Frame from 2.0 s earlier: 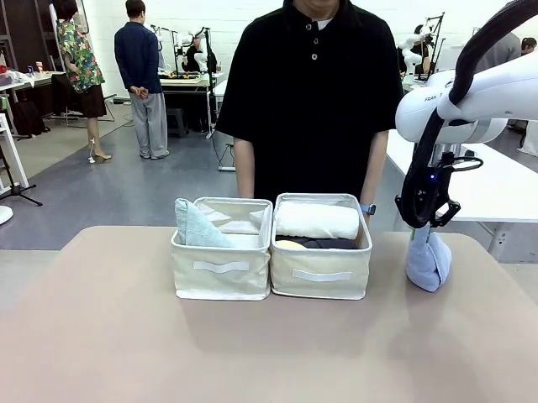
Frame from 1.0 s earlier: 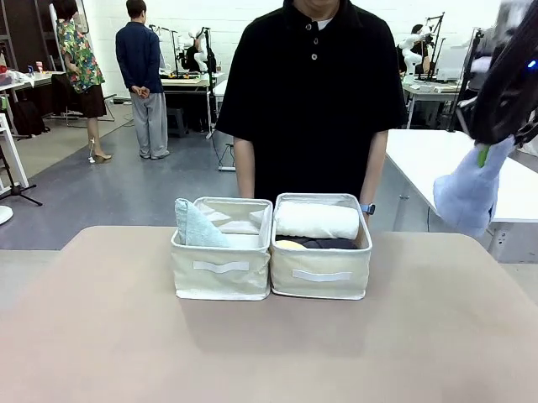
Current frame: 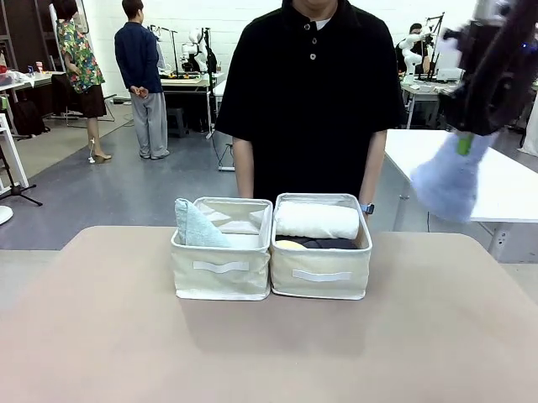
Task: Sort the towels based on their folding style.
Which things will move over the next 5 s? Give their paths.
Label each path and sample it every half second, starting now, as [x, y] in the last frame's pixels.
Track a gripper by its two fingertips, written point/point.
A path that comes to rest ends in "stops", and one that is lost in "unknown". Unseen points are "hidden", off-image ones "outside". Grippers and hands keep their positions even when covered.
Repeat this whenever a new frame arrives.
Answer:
blue folded towel: [450, 181] [308, 145] [296, 153] [292, 151] [266, 163] [245, 169] [235, 173] [232, 181] [229, 188] stops
robot's right gripper: [468, 150]/[458, 151] [337, 120]/[332, 123] [329, 121]/[325, 123] [326, 122]/[322, 124] [295, 134]/[294, 137] [275, 142]/[274, 146] [262, 150]/[261, 154] [258, 159]/[257, 163] [256, 169]/[255, 172] stops

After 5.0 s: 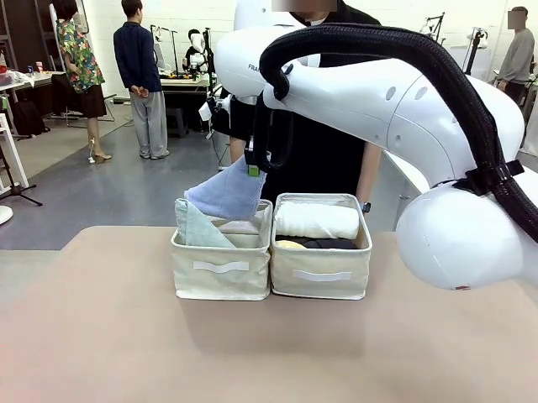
blue folded towel: [230, 192] [236, 200] [238, 209] [240, 217] [241, 223] stops
robot's right gripper: [256, 172]/[255, 176] [262, 181]/[261, 184] [260, 189]/[259, 192] [263, 202]/[262, 205] [264, 215]/[263, 218] [263, 212]/[261, 221] [266, 196]/[262, 215] [279, 183]/[275, 202] [376, 178]/[368, 202] [439, 189]/[424, 213] [436, 188]/[421, 213]

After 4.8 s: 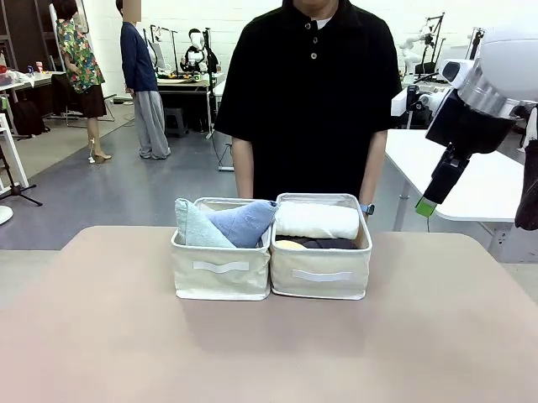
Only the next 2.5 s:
robot's right gripper: [437, 188]/[422, 213] [437, 188]/[422, 213] [532, 117]/[532, 136] outside outside outside

